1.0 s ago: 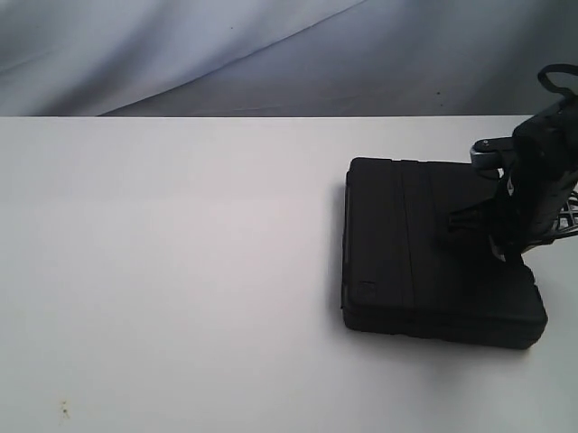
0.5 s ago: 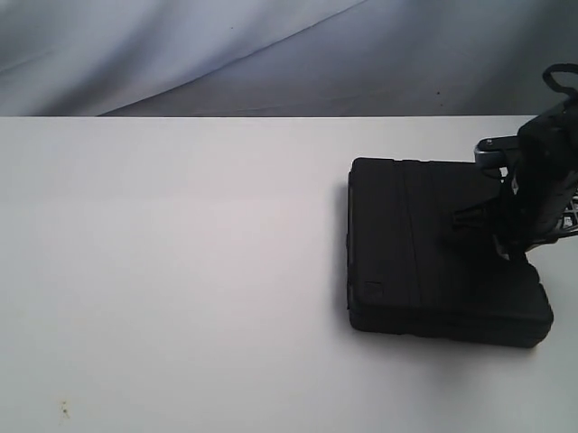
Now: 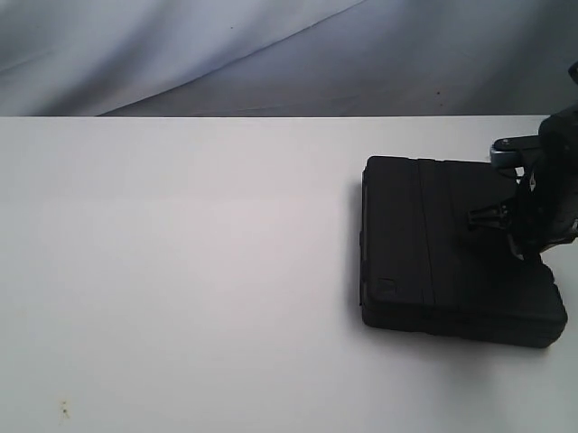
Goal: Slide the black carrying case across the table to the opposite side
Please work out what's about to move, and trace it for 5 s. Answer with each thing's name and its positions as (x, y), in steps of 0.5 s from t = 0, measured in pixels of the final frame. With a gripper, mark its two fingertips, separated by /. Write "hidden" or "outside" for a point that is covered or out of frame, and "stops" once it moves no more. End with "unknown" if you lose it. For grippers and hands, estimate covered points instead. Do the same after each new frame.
robot's right gripper: (515, 253)/(530, 252) (514, 252)/(528, 251) (507, 248)/(521, 246) (506, 248)/(520, 247) (500, 236)/(528, 235) (511, 202)/(540, 202) outside outside outside outside outside

